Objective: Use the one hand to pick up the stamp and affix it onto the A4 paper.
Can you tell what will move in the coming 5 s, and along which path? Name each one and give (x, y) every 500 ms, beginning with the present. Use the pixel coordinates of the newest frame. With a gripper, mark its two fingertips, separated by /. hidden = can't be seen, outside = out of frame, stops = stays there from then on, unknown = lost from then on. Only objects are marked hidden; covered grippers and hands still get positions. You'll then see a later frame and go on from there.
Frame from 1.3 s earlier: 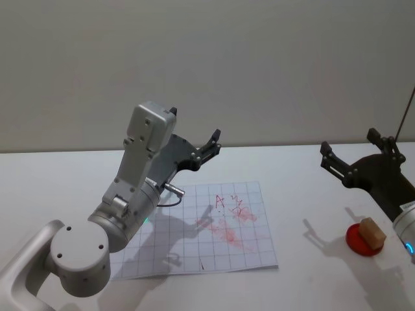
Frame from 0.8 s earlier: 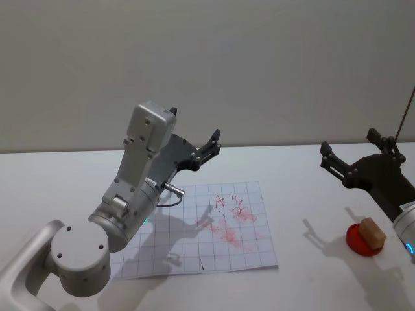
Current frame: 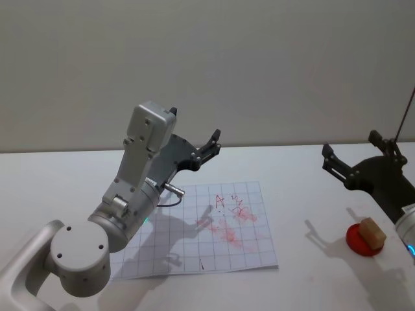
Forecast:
wooden stamp: (372, 233) (372, 233) (372, 233) (372, 233) (372, 233) (371, 232) (364, 225) (329, 205) (280, 203) (239, 224) (236, 233)
robot's right gripper: (327, 150)/(371, 137) (353, 177)/(397, 164) (361, 214)/(402, 201) (359, 237)/(398, 223) (360, 240)/(391, 228) (369, 238)/(382, 233) (364, 230)/(373, 226) (327, 209)/(335, 204) (278, 208)/(285, 202) (239, 230)/(245, 223) (236, 245)/(241, 238)

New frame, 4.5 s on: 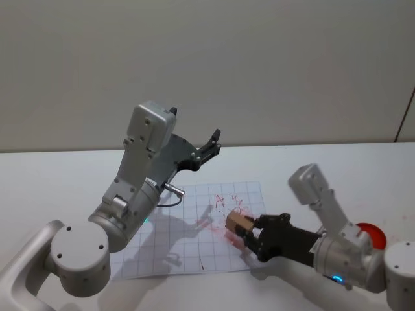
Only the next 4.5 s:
wooden stamp: (239, 224) (236, 233) (233, 230) (246, 184) (306, 174) (362, 174) (379, 200) (380, 216) (380, 225) (381, 233)
robot's right gripper: (239, 230)/(245, 223) (236, 245)/(241, 238) (233, 240)/(239, 234) (244, 192)/(250, 186) (298, 162)/(305, 157) (361, 182)/(370, 178) (381, 212)/(390, 209) (375, 223)/(383, 219) (368, 229)/(384, 222) (360, 234)/(391, 220)

